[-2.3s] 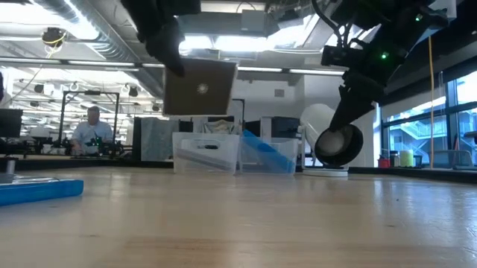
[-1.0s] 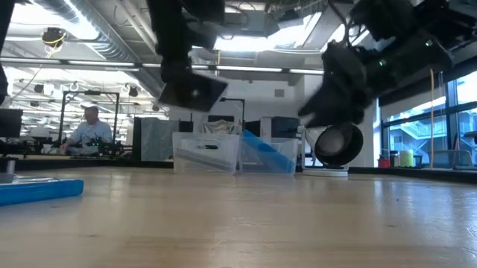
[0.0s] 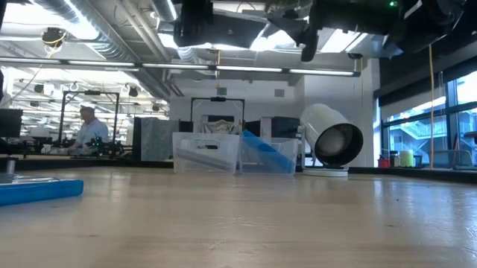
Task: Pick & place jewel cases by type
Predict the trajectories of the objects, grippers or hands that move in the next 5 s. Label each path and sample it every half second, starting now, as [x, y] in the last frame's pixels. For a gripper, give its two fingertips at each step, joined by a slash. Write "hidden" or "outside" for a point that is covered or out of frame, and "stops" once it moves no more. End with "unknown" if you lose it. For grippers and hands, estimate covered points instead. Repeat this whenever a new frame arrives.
black and clear jewel case: [225, 29] [231, 27] [236, 25] [239, 22] [240, 16] [241, 11] [241, 6] [241, 0] hidden hidden hidden
robot's left gripper: [212, 21]/[212, 23] [219, 14]/[218, 15] [219, 13]/[218, 15] [220, 9]/[219, 11] [219, 4]/[219, 6] outside outside outside outside outside outside
robot's right gripper: outside/[269, 17] outside/[266, 27] outside/[265, 33] [265, 14]/[263, 35] [264, 11]/[262, 24] [265, 1]/[262, 15] outside/[264, 10] outside/[265, 4] outside/[266, 1] stops

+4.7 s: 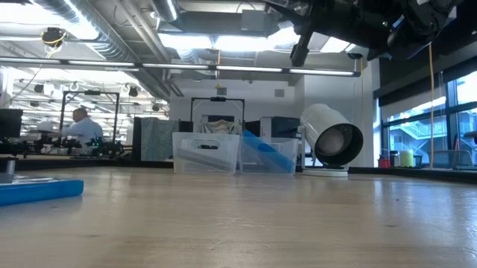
black and clear jewel case: hidden hidden hidden [244, 5] [245, 7] [246, 9] [245, 9] [229, 19] [189, 49] [179, 73] [187, 102]
robot's left gripper: outside outside [165, 6]/outside outside outside outside outside [186, 7]/[187, 5] [160, 29]/[162, 28] [164, 63]/[166, 62] [174, 88]/[176, 87]
robot's right gripper: outside outside/[268, 2] [271, 29]/[269, 34] [278, 26]/[276, 31] [281, 28]/[278, 33] [281, 29]/[278, 34] [284, 26]/[279, 32] [288, 3]/[274, 24] outside outside/[293, 17] [319, 25]/[299, 46]

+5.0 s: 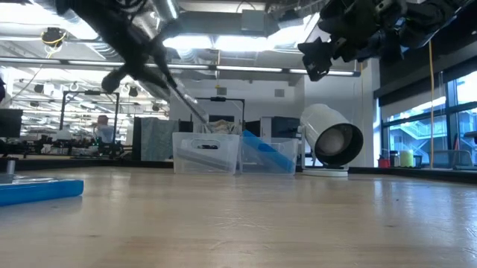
black and clear jewel case: [187, 102] [197, 119] [206, 137] [209, 142] [212, 145] [213, 147] [211, 149] [209, 152] stops
translucent blue jewel case: [9, 188] [9, 188] [9, 188] [9, 188] [9, 188] [9, 188] [9, 188] [9, 188] [9, 188] [9, 188] [23, 187]
robot's left gripper: [174, 88]/[176, 87] [194, 113]/[197, 111] [199, 134]/[202, 131] [198, 135]/[203, 131] [199, 130]/[209, 122] [192, 128]/[202, 119] [176, 131]/[186, 125] [181, 76]/[188, 65] [80, 51]/[76, 23] outside outside
robot's right gripper: [319, 25]/[299, 46] [322, 24]/[301, 45] [329, 33]/[307, 54] [330, 35]/[308, 56] [330, 34]/[308, 56] [329, 35]/[307, 57] [318, 55]/[302, 74] [313, 68]/[299, 83] [285, 63]/[268, 75] [253, 50]/[234, 63] [242, 59]/[223, 70]

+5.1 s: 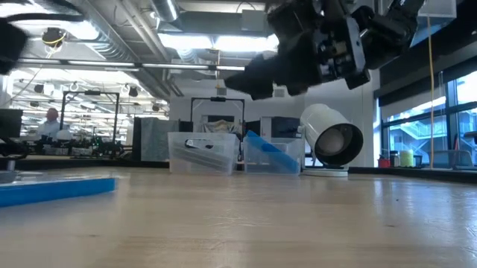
translucent blue jewel case: [26, 187] [69, 184] [69, 184] [69, 184] [69, 184] [69, 184] [71, 184] [81, 183] [87, 173] [95, 151] [97, 144]
robot's left gripper: outside [87, 169]/[95, 169] [101, 107]/[98, 101] [17, 112]/outside [3, 155]/outside outside outside [30, 167]/outside [59, 173]/[32, 194] [110, 134]/[95, 155] [99, 148]/[81, 168]
robot's right gripper: [246, 71]/[227, 81] [240, 133]/[230, 131] [216, 92]/[211, 105] [178, 78]/[181, 97] [141, 128]/[150, 144] [145, 147]/[155, 160] [147, 151]/[160, 165] [158, 161]/[169, 177] [163, 167]/[171, 183] [170, 164]/[174, 188] [171, 166]/[174, 188]

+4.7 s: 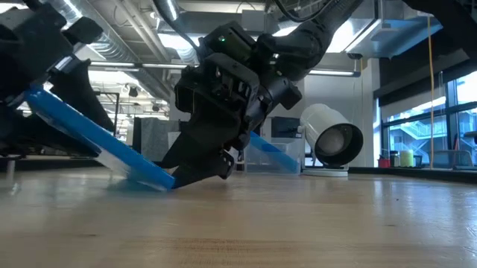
translucent blue jewel case: [98, 141] [97, 146] [106, 121] [155, 57] [203, 46] [211, 52] [218, 58] [229, 62] [237, 58] [242, 57] [244, 51]
robot's left gripper: [113, 132]/[98, 153] [89, 157]/[77, 169] [96, 138]/[96, 138] [157, 53]/[156, 53] [196, 30]/[195, 31] [198, 32]/[197, 33] [208, 45]/[207, 46] [212, 48]/[212, 49] [222, 52]/[221, 53] [224, 50]/[224, 51] [230, 50]/[229, 51]
robot's right gripper: [171, 166]/[174, 189] [171, 167]/[174, 188] [185, 105]/[186, 134] outside/[259, 20] outside/[266, 20] [287, 17]/[279, 53] [304, 57]/[296, 89] [288, 55]/[285, 86] [283, 66]/[283, 95] [280, 59]/[279, 88] [282, 52]/[280, 76]

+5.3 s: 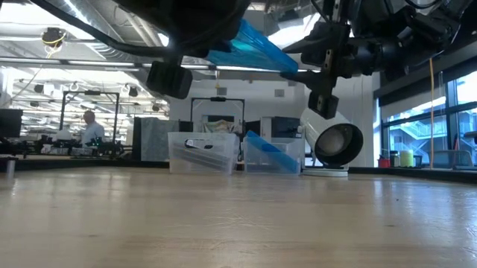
translucent blue jewel case: [245, 48] [247, 49] [249, 49] [237, 39] [226, 32] [219, 53] [219, 58] [220, 63] [226, 76] [229, 83] [230, 83]
robot's left gripper: [230, 49]/[229, 50] [231, 49]/[231, 50] [236, 49]/[233, 56] [237, 32]/[231, 50] [204, 30]/[202, 37] [145, 21]/[147, 23] [130, 100]/[131, 100] [170, 92]/[160, 85] [147, 81]/[140, 71] [145, 81]/[138, 70] [150, 87]/[148, 76]
robot's right gripper: [284, 50]/[281, 73] [284, 57]/[283, 68] [284, 58]/[283, 68] [277, 50]/[276, 59] [265, 38]/[264, 45] [264, 49]/[263, 54] [264, 53]/[264, 58] [264, 55]/[264, 60] [267, 77]/[268, 83] [268, 72]/[269, 77] [268, 73]/[269, 78]

